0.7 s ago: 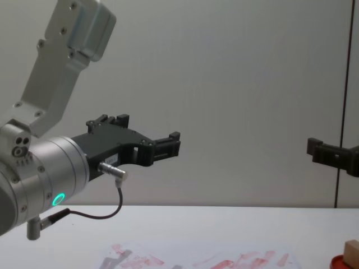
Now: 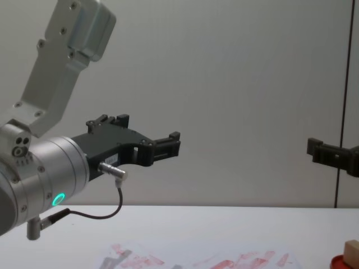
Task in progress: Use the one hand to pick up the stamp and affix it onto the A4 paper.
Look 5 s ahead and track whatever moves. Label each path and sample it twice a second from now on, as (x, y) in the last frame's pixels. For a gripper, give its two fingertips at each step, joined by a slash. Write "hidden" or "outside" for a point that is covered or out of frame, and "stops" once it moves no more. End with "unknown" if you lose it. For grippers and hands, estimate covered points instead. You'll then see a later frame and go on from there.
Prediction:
wooden stamp: (355, 254) (355, 254) (355, 254) (355, 254) (355, 254) (355, 254) (355, 254) (355, 254) (349, 241) (321, 210) (286, 209)
right gripper: (311, 146)/(358, 141) (312, 146)/(358, 141) (325, 156)/(358, 150) (350, 183)/(358, 176) (353, 222)/(358, 213) (347, 239)/(358, 228) (342, 255)/(358, 244) (345, 257)/(358, 248) (342, 241)/(353, 236) (313, 207)/(326, 203) (278, 204)/(292, 201)

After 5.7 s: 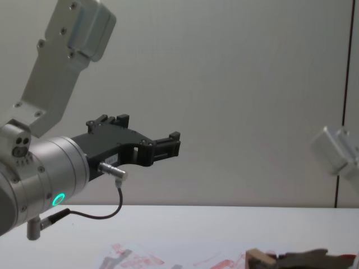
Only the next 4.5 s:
wooden stamp: (260, 266) (261, 251) (262, 230) (304, 211) (350, 207) (358, 223) (357, 241) (355, 253) stops
right gripper: (252, 264)/(268, 259) (253, 249)/(269, 245) (255, 226)/(270, 222) (297, 206)/(311, 203) (346, 202)/(354, 199) (358, 221)/(358, 217) (354, 235)/(358, 230) (344, 243)/(358, 236) (336, 241)/(358, 232) (330, 224)/(358, 216)

